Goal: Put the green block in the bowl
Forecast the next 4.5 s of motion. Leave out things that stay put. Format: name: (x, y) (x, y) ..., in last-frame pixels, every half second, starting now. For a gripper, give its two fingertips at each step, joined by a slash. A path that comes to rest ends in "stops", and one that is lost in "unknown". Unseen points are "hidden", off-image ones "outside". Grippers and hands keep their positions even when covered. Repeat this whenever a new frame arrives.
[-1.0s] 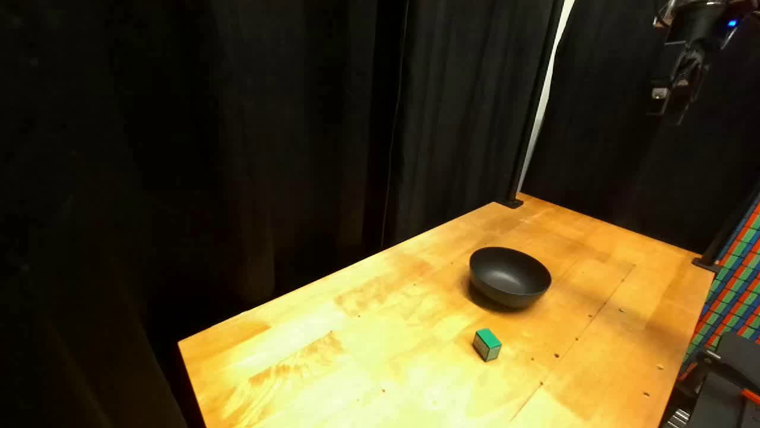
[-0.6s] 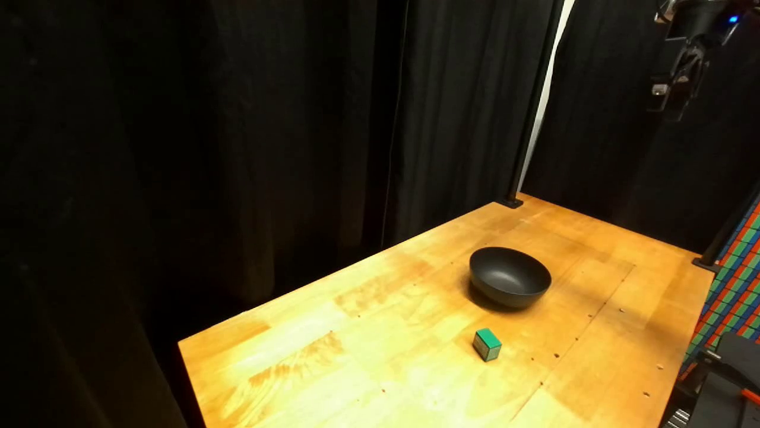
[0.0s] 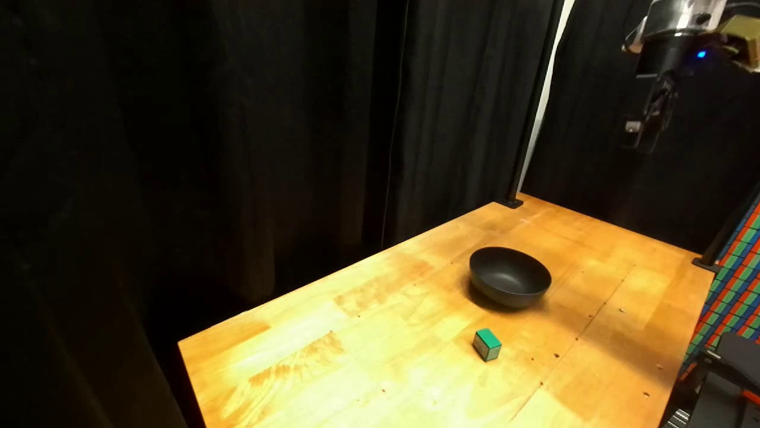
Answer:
green block: (487, 345) (487, 345) (487, 345) (487, 345) (487, 345) (501, 337) (524, 311) (516, 301) (508, 290) (502, 282)
gripper: (645, 154)/(630, 151) (608, 239)/(600, 247) (554, 306)/(548, 337) (514, 333)/(503, 367) (489, 325)/(475, 350) (493, 330)/(486, 340) (515, 305)/(507, 315) (494, 245)/(485, 253) (506, 239)/(490, 253) (555, 219)/(532, 234)

